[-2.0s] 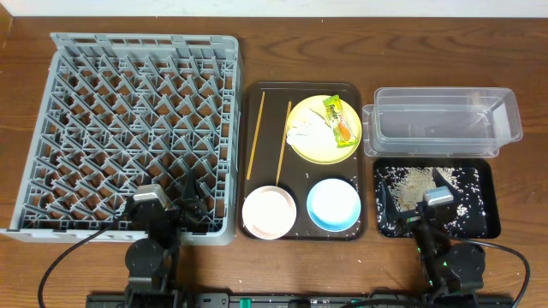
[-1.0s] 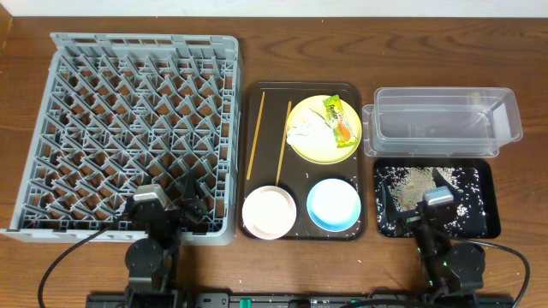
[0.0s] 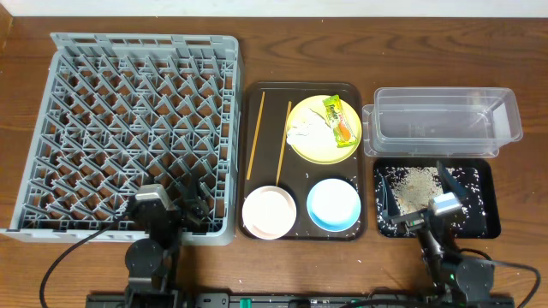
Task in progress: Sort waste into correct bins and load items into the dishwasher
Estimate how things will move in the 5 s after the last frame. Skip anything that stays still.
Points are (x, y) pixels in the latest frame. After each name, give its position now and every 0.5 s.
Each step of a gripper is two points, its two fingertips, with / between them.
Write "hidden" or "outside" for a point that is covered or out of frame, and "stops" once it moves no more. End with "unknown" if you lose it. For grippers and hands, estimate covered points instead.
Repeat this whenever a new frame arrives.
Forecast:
crumpled white napkin: (306, 131) (306, 131) (306, 131) (306, 131) hidden hidden (385, 99) hidden hidden (380, 133) (380, 133)
green and yellow snack wrapper: (339, 121) (339, 121) (339, 121) hidden hidden hidden (335, 122) (335, 122) (333, 123) (384, 92) (406, 111)
wooden chopstick: (283, 143) (283, 143) (283, 143) (283, 143) (278, 143) (274, 143) stops
robot's left gripper: (153, 178)/(192, 173) (151, 168)/(195, 168) (170, 152)/(212, 150) (172, 160)/(213, 157) stops
robot's right gripper: (385, 177)/(435, 162) (378, 170)/(423, 148) (355, 105)/(393, 94) (295, 123)/(329, 113) (313, 131)/(313, 131) (361, 83)/(361, 83) (377, 108)/(394, 112) (332, 115)/(347, 113) (332, 124)/(334, 124) (381, 95)/(381, 95) (387, 99)/(415, 107)

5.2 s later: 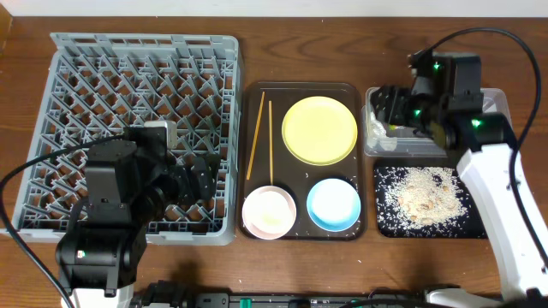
white cup: (269, 211) (269, 211) (276, 193) (288, 161) (300, 130) (284, 136) (268, 142) hidden hidden hidden hidden
robot's left gripper: (176, 160)/(217, 158) (181, 157)/(221, 157) (171, 159)/(216, 160) (181, 152)/(220, 146) (245, 137)/(261, 153) (260, 154)/(265, 174) (262, 157)/(265, 171) (194, 169)/(215, 157) (139, 197)/(166, 180) (98, 209)/(123, 184) (92, 215)/(114, 190)
robot's right gripper: (370, 99)/(398, 102) (296, 176)/(316, 166) (279, 195)/(291, 189) (296, 175)/(296, 175) (317, 116)/(317, 116) (281, 133)/(281, 133) (276, 142)/(280, 119) (319, 146)/(344, 139) (319, 150)/(351, 140) (318, 150)/(353, 139) (320, 156)/(355, 145)

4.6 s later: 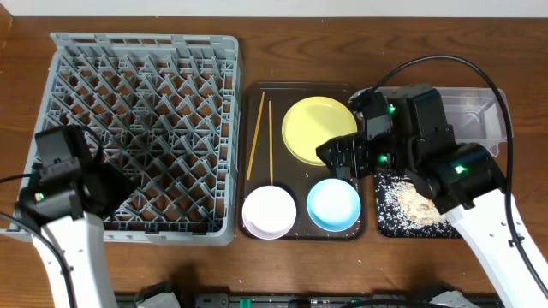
robot's left gripper: (95, 212)/(119, 187) (89, 218)/(110, 192) (91, 223)/(113, 192) (129, 184)/(160, 162) (182, 175)/(218, 176) (191, 172)/(228, 176) (182, 177)/(221, 182) (183, 175)/(222, 181) (191, 175)/(228, 180) (192, 180)/(229, 185) (192, 180)/(229, 185)
robot's right gripper: (318, 151)/(353, 140) (320, 156)/(355, 145) (321, 156)/(354, 146) (298, 147)/(324, 136) (297, 145)/(316, 142) (280, 146)/(294, 143) (267, 153)/(278, 151) (272, 149)/(288, 146) (301, 177)/(320, 171) (307, 205)/(323, 203) (323, 179)/(337, 180)

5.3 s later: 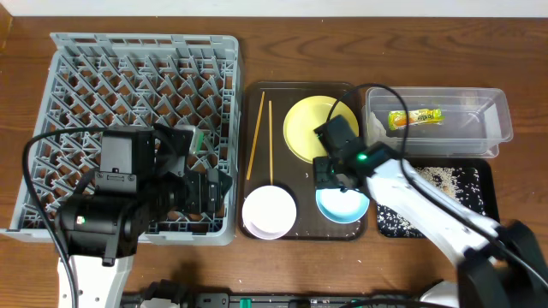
wooden chopstick: (271, 144) (271, 144) (271, 144) (269, 144) (268, 144) (252, 138) (227, 146) hidden hidden hidden hidden
robot's left gripper: (192, 177)/(229, 181) (234, 156)/(265, 162) (254, 149)/(275, 150) (265, 152)/(279, 152) (268, 148)/(270, 148) (260, 132)/(261, 132) (217, 139)/(219, 139) (236, 129)/(255, 130) (252, 135)/(266, 137) (259, 138)/(268, 140) (265, 147)/(267, 147)
robot's right gripper: (317, 174)/(337, 172) (343, 137)/(385, 137) (347, 141)/(390, 142) (347, 144)/(391, 144) (348, 145)/(391, 145) stops

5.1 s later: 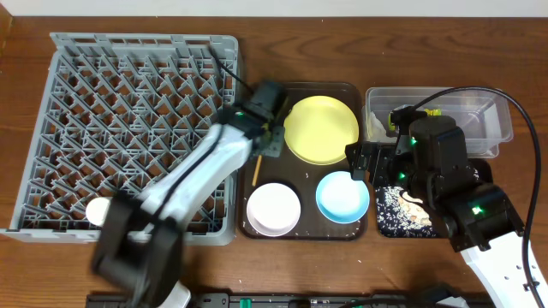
light blue bowl: (342, 197) (342, 197) (342, 197) (342, 197) (340, 196) (314, 174) (213, 129) (157, 112) (154, 121) (152, 128) (154, 130)
wooden chopstick: (264, 141) (237, 132) (221, 151) (218, 148) (218, 148) (218, 148) (218, 148) (218, 148) hidden hidden (218, 148)
robot's left gripper: (262, 137)/(264, 138) (219, 138)/(221, 138) (234, 143)/(253, 144) (298, 168)/(316, 173) (314, 189)/(324, 191) (304, 178)/(306, 178) (166, 134)/(168, 134) (141, 111)/(143, 111) (160, 111)/(168, 112) (165, 115)/(187, 115) (105, 155)/(125, 136)

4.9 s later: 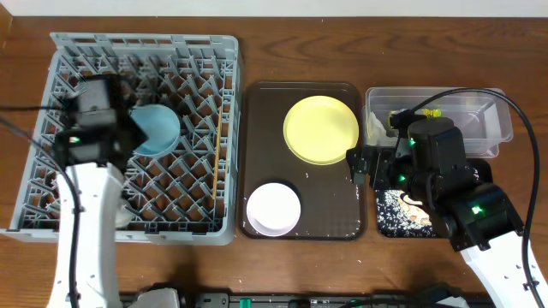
light blue bowl: (154, 130) (150, 128) (146, 119) (151, 113) (167, 121) (186, 133) (192, 135) stops
pale pink bowl: (273, 209) (273, 209) (273, 209) (273, 209) (273, 209) (273, 209) (273, 209) (279, 206) (285, 184) (195, 153) (135, 151)
robot's left gripper: (102, 149)/(124, 132) (134, 151)/(137, 147) (118, 134)/(120, 133) (134, 114)/(135, 114) (160, 109)/(172, 111) (191, 138)/(220, 138) (234, 183)/(255, 182) (247, 197)/(259, 197) (273, 192)/(275, 192) (139, 174)/(141, 173) (117, 168)/(118, 167)

